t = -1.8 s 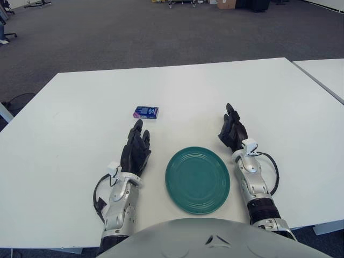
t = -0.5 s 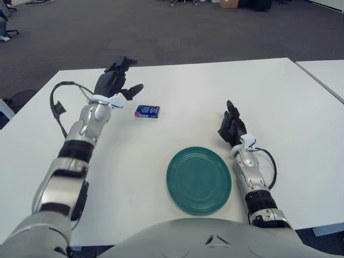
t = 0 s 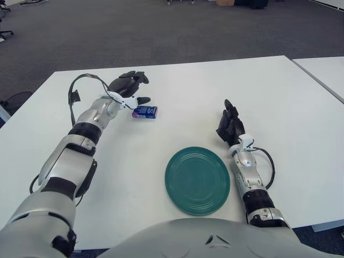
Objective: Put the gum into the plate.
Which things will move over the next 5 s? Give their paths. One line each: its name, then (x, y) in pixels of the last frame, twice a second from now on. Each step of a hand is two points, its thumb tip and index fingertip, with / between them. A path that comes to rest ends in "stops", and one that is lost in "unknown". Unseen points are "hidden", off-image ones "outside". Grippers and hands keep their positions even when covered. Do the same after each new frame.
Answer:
blue and pink gum pack: (145, 112) (146, 112) (147, 112) (145, 109) (145, 108) (146, 110) (146, 111) (147, 113) (148, 114) (151, 108) (165, 95)
left robot hand: (150, 99)/(148, 82) (148, 119)/(147, 104) (151, 121)/(149, 106) (150, 123)/(149, 105) (151, 124)/(148, 105) (153, 124)/(149, 106) (153, 123)/(149, 107) (152, 120)/(150, 108) (152, 119)/(150, 109) (154, 114)/(154, 103) (167, 102)/(169, 90)
right robot hand: (225, 110)/(226, 99) (226, 110)/(228, 100) (226, 110)/(228, 100) (226, 110)/(228, 100) (226, 110)/(228, 99) (226, 110)/(228, 99) (226, 110)/(228, 99) (227, 109)/(230, 99) (228, 109)/(232, 99) stops

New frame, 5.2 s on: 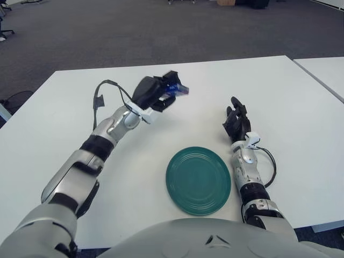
blue and pink gum pack: (173, 89) (182, 124) (192, 159) (194, 171) (195, 177) (197, 184) stops
left robot hand: (175, 97)/(178, 84) (180, 130)/(189, 122) (185, 163)/(199, 159) (187, 174)/(203, 170) (189, 181)/(205, 175) (190, 187)/(207, 181) (193, 189)/(226, 170) (194, 181)/(235, 154) (194, 164)/(227, 124) (180, 153)/(202, 118) (163, 144)/(172, 120)
right robot hand: (229, 106)/(233, 97) (228, 107)/(232, 97) (227, 107)/(232, 98) (228, 108)/(232, 98) (228, 108)/(232, 98) (228, 108)/(232, 98) (233, 109)/(239, 100) (236, 106)/(247, 98) (223, 107)/(229, 98) (220, 108)/(225, 98) (221, 108)/(225, 98)

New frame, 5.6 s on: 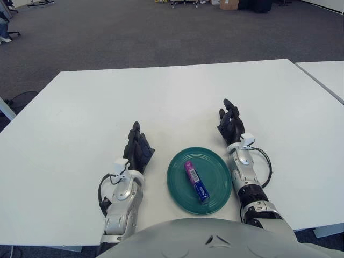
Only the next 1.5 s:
left robot hand: (143, 133)/(137, 122) (144, 131)/(138, 120) (145, 133)/(142, 113) (147, 132)/(145, 111)
right robot hand: (221, 109)/(225, 99) (221, 109)/(225, 99) (230, 110)/(231, 101) (238, 114)/(239, 105)

